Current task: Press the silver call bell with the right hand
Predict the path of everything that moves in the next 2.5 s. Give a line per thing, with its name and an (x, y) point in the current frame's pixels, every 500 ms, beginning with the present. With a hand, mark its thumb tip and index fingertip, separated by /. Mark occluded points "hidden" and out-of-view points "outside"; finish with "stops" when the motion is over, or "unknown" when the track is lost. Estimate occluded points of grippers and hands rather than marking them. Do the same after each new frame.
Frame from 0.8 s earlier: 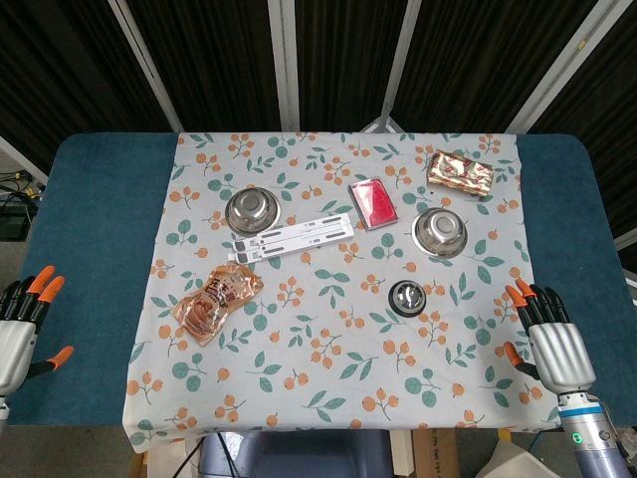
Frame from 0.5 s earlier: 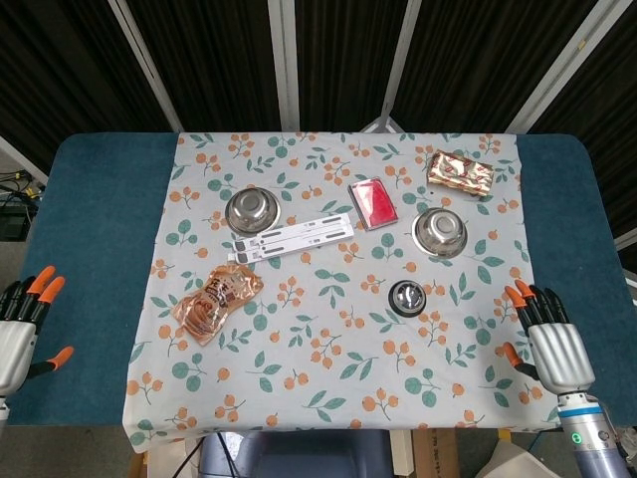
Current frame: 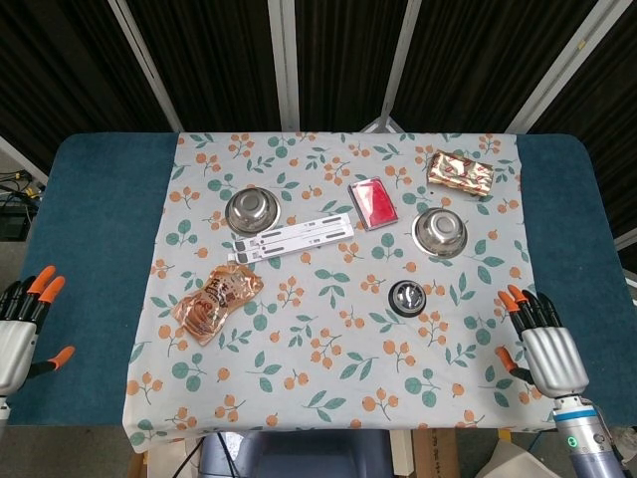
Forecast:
right hand: (499, 349)/(500, 293) (469, 344)/(464, 290) (433, 324)/(422, 279) (429, 334)/(415, 289) (422, 326)/(410, 283) (467, 336)/(460, 285)

